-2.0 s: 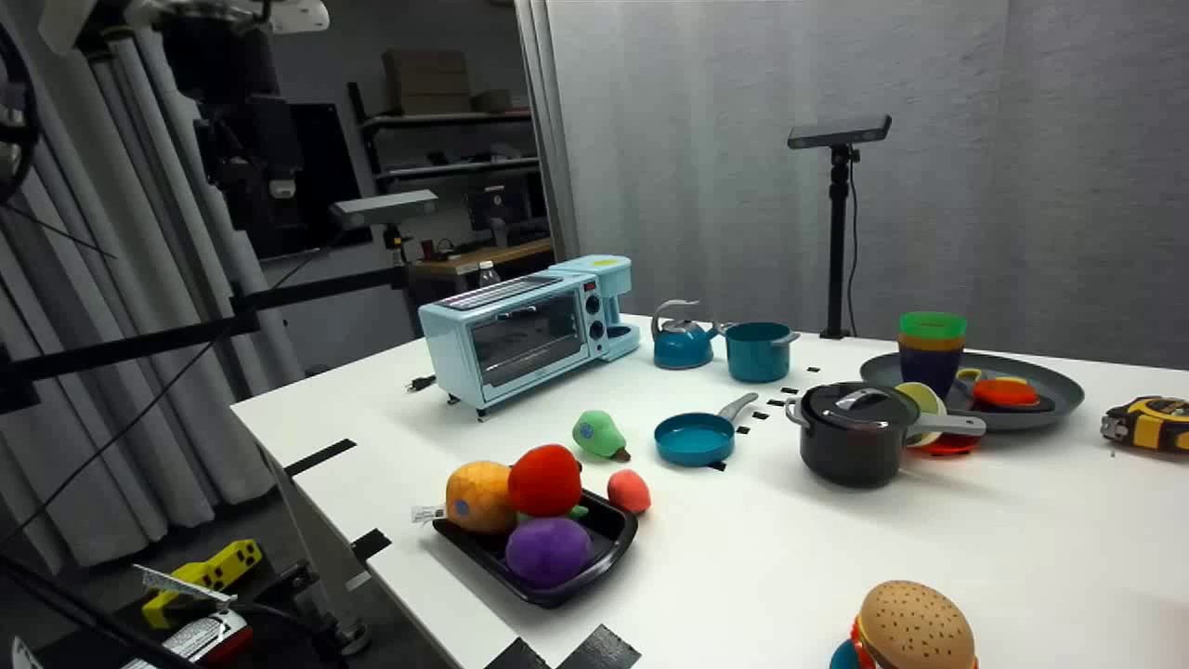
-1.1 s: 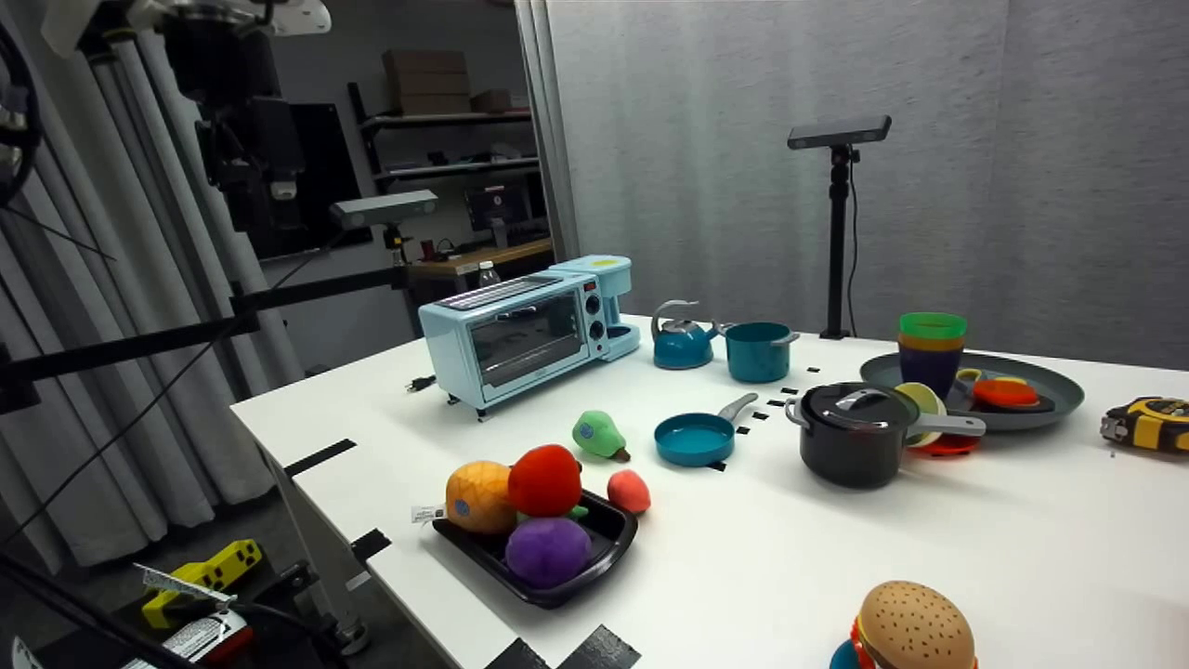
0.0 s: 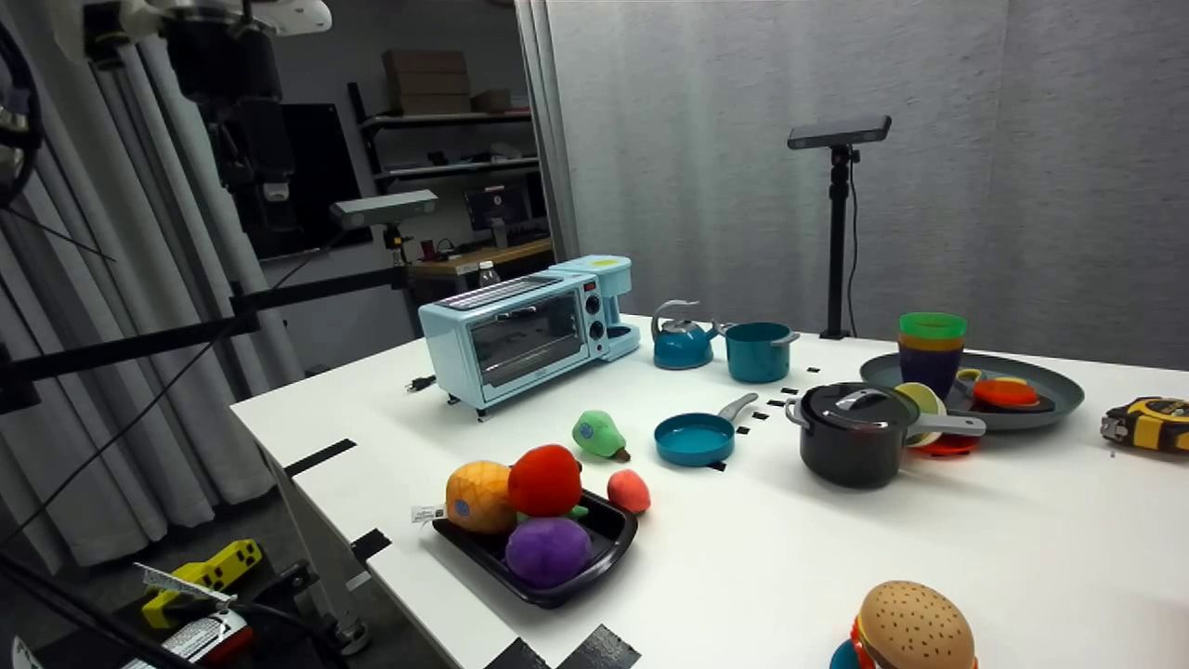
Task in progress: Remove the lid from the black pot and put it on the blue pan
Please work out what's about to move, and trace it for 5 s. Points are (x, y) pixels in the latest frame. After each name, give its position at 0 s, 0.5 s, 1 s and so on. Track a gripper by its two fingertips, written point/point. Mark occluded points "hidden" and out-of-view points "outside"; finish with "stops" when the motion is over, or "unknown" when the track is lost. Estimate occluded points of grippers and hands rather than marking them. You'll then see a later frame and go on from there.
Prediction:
black two-finger gripper: (249, 230)/(280, 230) (271, 232)/(294, 238) (273, 232)/(295, 238) (277, 236)/(295, 242) (333, 237)/(342, 246) (403, 245)/(412, 254) (434, 241)/(440, 252) (442, 240)/(448, 251) (462, 243)/(467, 255) (547, 247)/(558, 262) (672, 249)/(702, 268)

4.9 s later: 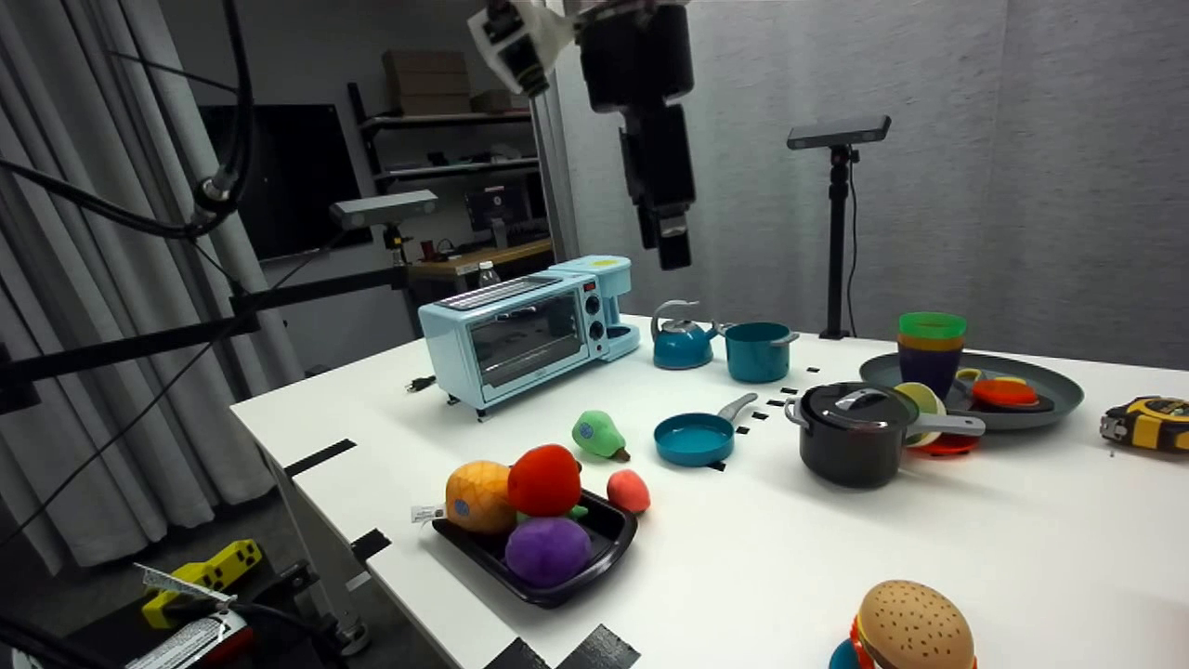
black two-finger gripper: (652, 247)/(676, 268) (727, 254)/(772, 269) (744, 264)/(794, 279) (757, 274)/(811, 289) (776, 290)/(831, 305) (799, 311)/(853, 327) (822, 333)/(875, 349) (828, 346)/(881, 366) (826, 357)/(882, 382) (825, 367)/(882, 395) (829, 377)/(879, 401)

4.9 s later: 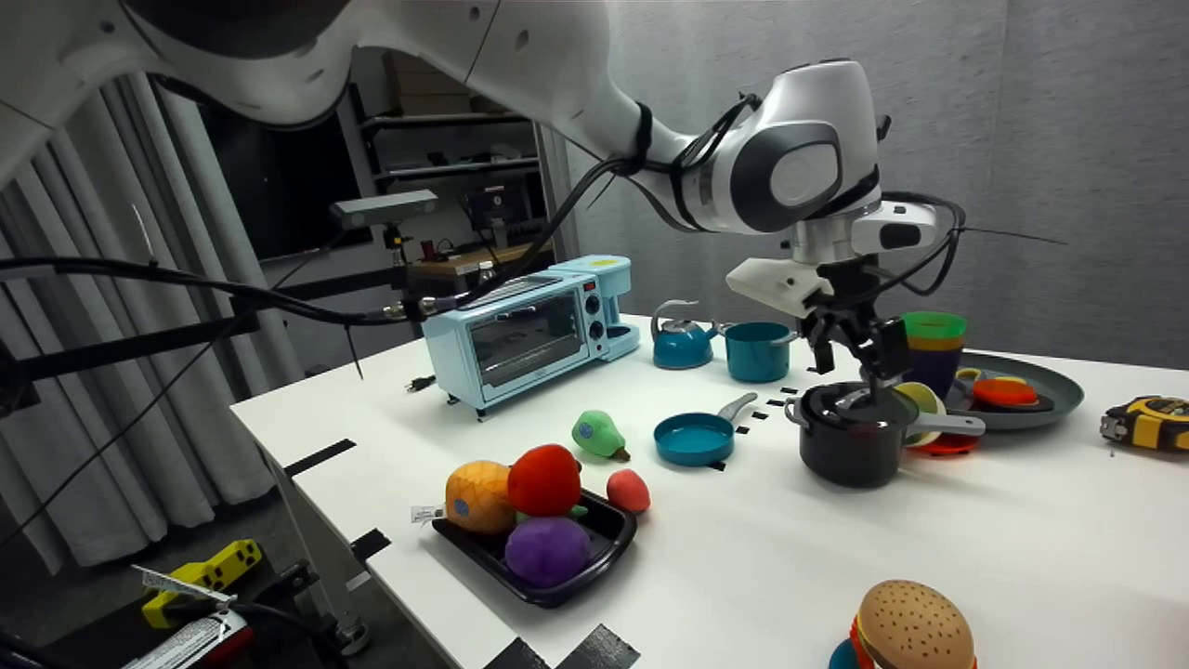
glass lid with grey handle: (858, 405) (861, 405) (862, 400) (856, 372) (820, 338) (750, 333) (707, 351) (697, 376) (692, 394) (689, 412) (687, 421)
black two-finger gripper: (825, 372)/(882, 400) (839, 393)/(870, 405) (848, 390)/(863, 397) (843, 361)/(855, 366) (807, 328)/(818, 333) (741, 323)/(752, 327) (699, 342)/(710, 346) (686, 369)/(697, 373) (679, 386)/(690, 392) (676, 403)/(687, 408) (674, 413)/(686, 419)

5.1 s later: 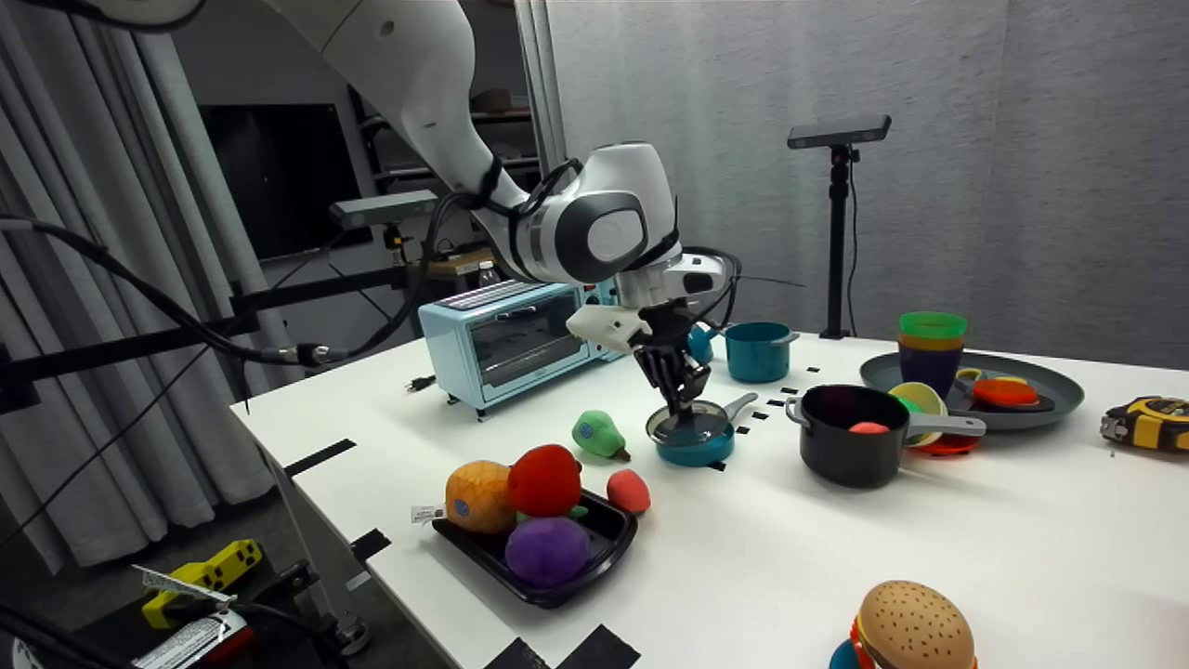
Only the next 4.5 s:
black two-finger gripper: (674, 414)/(686, 420) (676, 416)/(687, 422) (676, 411)/(698, 420) (676, 405)/(710, 418) (677, 396)/(721, 413) (680, 361)/(727, 377) (669, 321)/(715, 330) (653, 298)/(700, 303) (638, 284)/(688, 288) (623, 270)/(675, 272)

